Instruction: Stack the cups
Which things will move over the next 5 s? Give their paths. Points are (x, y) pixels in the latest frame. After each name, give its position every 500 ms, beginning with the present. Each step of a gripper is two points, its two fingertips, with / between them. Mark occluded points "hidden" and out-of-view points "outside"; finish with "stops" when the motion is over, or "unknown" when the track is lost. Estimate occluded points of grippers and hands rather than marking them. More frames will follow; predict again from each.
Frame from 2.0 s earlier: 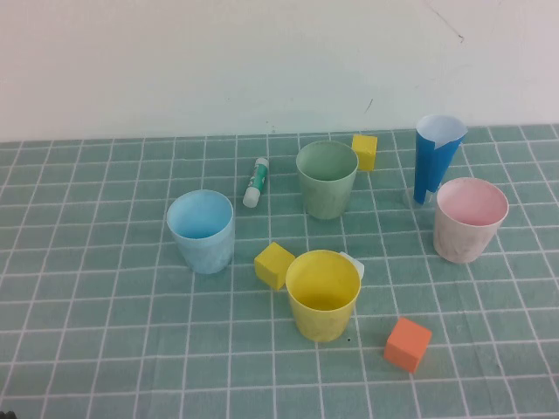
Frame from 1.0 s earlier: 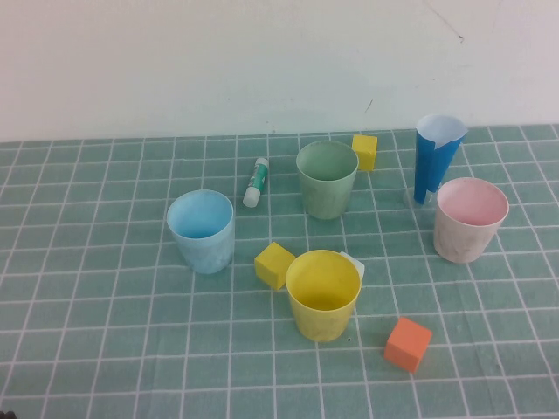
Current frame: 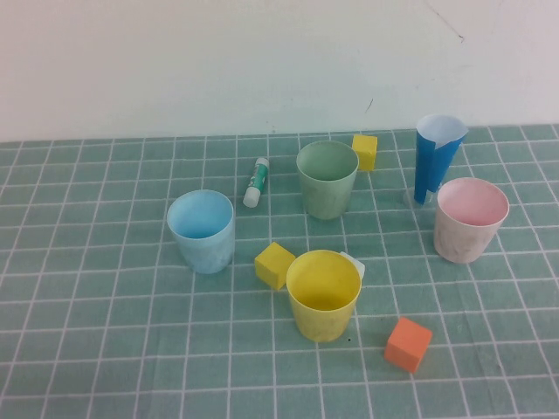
light blue cup: (202, 230) (202, 230) (202, 230) (202, 230) (202, 230) (202, 230) (204, 225) (213, 198) (256, 210) (317, 267) (324, 287)
robot's left gripper: outside outside outside outside outside (118, 155)/(122, 155) (155, 181)/(196, 193) (178, 223)/(181, 224) (262, 212)/(264, 213) (293, 243)/(296, 245) (275, 149)/(279, 151)

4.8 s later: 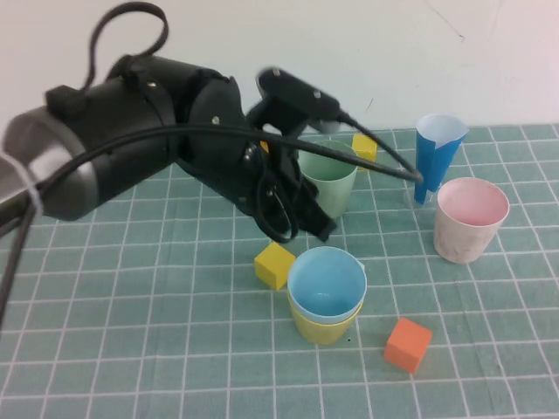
pink cup: (469, 219) (469, 219) (469, 219) (469, 219) (419, 187) (369, 154) (328, 132) (326, 157) (326, 173) (331, 194) (337, 214)
green cup: (327, 179) (327, 179) (327, 179) (327, 179) (327, 179) (327, 179) (325, 176) (325, 179) (326, 184) (330, 206) (335, 228)
robot's left gripper: (290, 208)/(306, 220) (196, 77)/(197, 77) (25, 216)/(25, 216) outside outside outside outside outside outside (5, 323)/(5, 324) outside
robot's right gripper: outside outside (523, 206)/(535, 193) (481, 204)/(502, 184) (476, 181)/(478, 180) (357, 59)/(358, 57) (335, 108)/(336, 106) (332, 122)/(339, 114) (333, 160)/(348, 141) (332, 132)/(334, 128) (309, 156)/(311, 151)

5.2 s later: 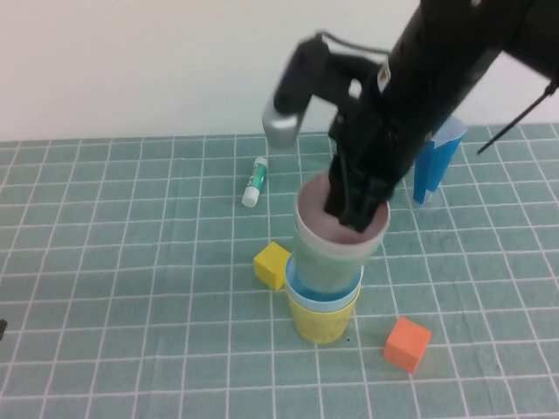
pink cup: (339, 222) (337, 242) (329, 269) stops
green cup: (336, 237) (335, 254) (328, 278) stops
robot's left gripper: outside outside (18, 329)/(18, 329) (10, 358)/(10, 359) (24, 366)/(24, 366) (24, 365)/(24, 365) (25, 366)/(25, 366) outside outside outside outside
robot's right gripper: (333, 207)/(334, 202) (335, 227)/(336, 222) (324, 228)/(331, 206) (470, 27)/(471, 25) outside outside outside stops

